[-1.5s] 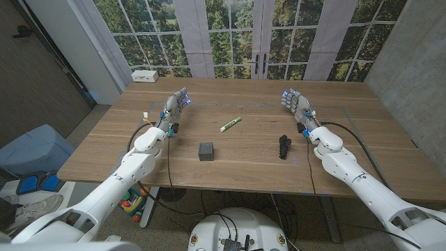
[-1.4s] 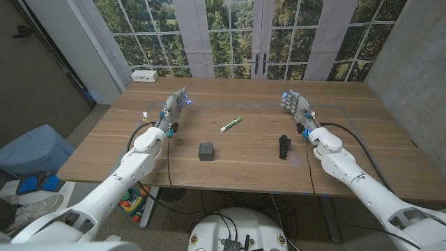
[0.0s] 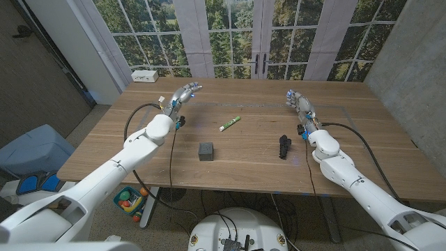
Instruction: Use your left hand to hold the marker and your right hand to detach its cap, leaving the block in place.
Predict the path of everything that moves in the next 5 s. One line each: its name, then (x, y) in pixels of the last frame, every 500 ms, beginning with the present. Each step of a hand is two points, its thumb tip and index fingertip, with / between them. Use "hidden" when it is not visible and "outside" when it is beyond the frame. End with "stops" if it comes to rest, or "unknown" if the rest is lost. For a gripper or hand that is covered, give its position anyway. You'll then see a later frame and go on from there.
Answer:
left robot hand: (201, 87)/(197, 84) (211, 89)/(204, 82) (220, 91)/(212, 81) (225, 96)/(218, 85) (226, 100)/(220, 89) (226, 104)/(221, 94) (226, 108)/(222, 99) (226, 112)/(222, 103) (227, 116)/(224, 108) (227, 119)/(225, 112) (227, 123)/(225, 116)
right robot hand: (287, 103)/(289, 93) (290, 103)/(292, 93) (293, 103)/(296, 93) (296, 104)/(299, 94) (298, 104)/(301, 95) (299, 104)/(303, 95) (300, 105)/(304, 96) (301, 105)/(304, 96) (302, 105)/(305, 96) stops

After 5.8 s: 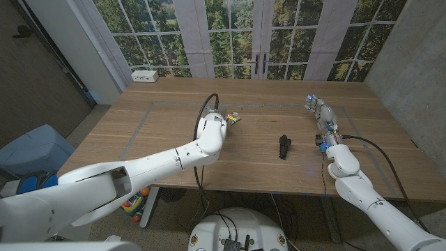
green and white marker: (230, 125) (230, 123) (229, 123) (227, 124) (226, 124) (227, 120) (227, 113) (226, 106) (228, 100) (229, 95) (231, 93)
green marker cap: (238, 119) (237, 119) (237, 121) (236, 125) (235, 125) (236, 122) (236, 115) (235, 107) (237, 102) (238, 97) (240, 93)
left robot hand: (225, 127)/(225, 120) (224, 127)/(225, 121) (223, 127)/(224, 122) (221, 126)/(222, 122) (220, 125)/(222, 122) (221, 121)/(222, 117) (220, 113)/(221, 109) (219, 107)/(220, 102) (220, 102)/(221, 97) (222, 99)/(223, 92) (224, 97)/(225, 90)
right robot hand: (305, 106)/(309, 98) (307, 106)/(311, 98) (309, 105)/(313, 98) (309, 105)/(313, 98) (308, 106)/(312, 98) (305, 106)/(310, 97) (303, 106)/(307, 95) (299, 104)/(302, 92) (294, 101)/(295, 89) (288, 99)/(287, 89) (282, 96)/(281, 88)

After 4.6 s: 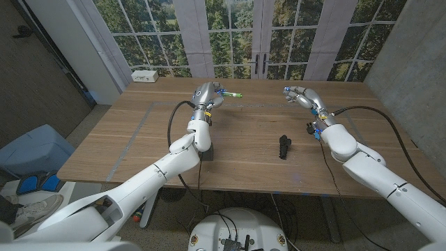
green and white marker: (229, 94) (231, 92) (234, 92) (237, 94) (239, 94) stops
green marker cap: (238, 96) (241, 93) (243, 92) (246, 93) (248, 92) stops
left robot hand: (222, 98)/(223, 91) (225, 97)/(226, 90) (228, 96)/(229, 90) (232, 96)/(234, 91) (234, 96)/(236, 92) (235, 97)/(237, 93) stops
right robot hand: (286, 98)/(286, 89) (281, 95)/(280, 88) (275, 94)/(274, 87) (268, 95)/(270, 87) (264, 96)/(266, 87) (260, 96)/(262, 86) (256, 95)/(258, 84) (252, 94)/(253, 84) (250, 94)/(249, 84) (249, 95)/(247, 86) (249, 95)/(245, 89)

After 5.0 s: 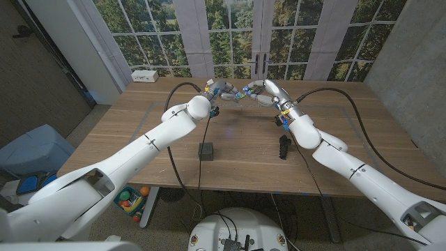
robot's right hand: (247, 91) (248, 90) (251, 89) (255, 87) (251, 83) (249, 89) (247, 90) (247, 91) (249, 92) (253, 91) (256, 88)

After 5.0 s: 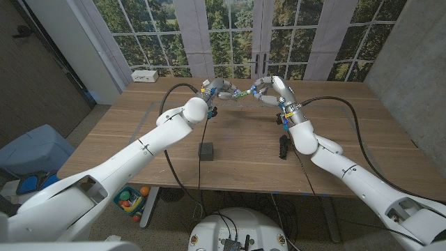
left robot hand: (235, 96)/(238, 92) (229, 97)/(231, 92) (227, 95)/(230, 90) (228, 93)/(230, 87) stops
right robot hand: (254, 94)/(252, 89) (260, 91)/(257, 85) (258, 90)/(256, 83) (254, 92)/(255, 82) (249, 93)/(251, 82) (246, 93)/(248, 84) (245, 93)/(244, 86) (244, 93)/(242, 88) (246, 93)/(243, 88) (250, 92)/(247, 87) (256, 90)/(253, 85)

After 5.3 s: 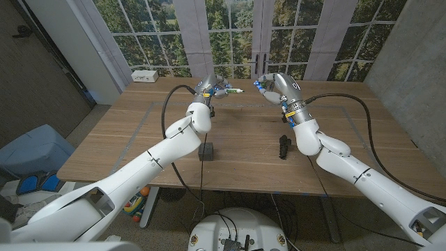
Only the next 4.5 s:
green and white marker: (232, 91) (232, 91) (231, 94) (228, 99) (224, 104) (221, 107) (219, 111) (217, 114) (217, 116) (217, 119)
green marker cap: (260, 86) (261, 86) (259, 90) (258, 96) (257, 101) (256, 105) (256, 108) (256, 111) stops
left robot hand: (227, 93)/(229, 87) (226, 93)/(229, 88) (225, 96)/(228, 91) (222, 101)/(224, 96) (218, 106)/(220, 101) (215, 109)/(217, 105) (212, 113)/(214, 109) (211, 116)/(213, 112) (211, 119)/(213, 114) (211, 121)/(213, 117)
right robot hand: (260, 89)/(256, 84) (261, 89)/(257, 84) (259, 93)/(255, 87) (258, 98)/(254, 93) (258, 102)/(253, 99) (257, 106)/(253, 103) (257, 109)/(254, 107) (258, 112)/(254, 110) (259, 115)/(255, 112) (260, 116)/(256, 113)

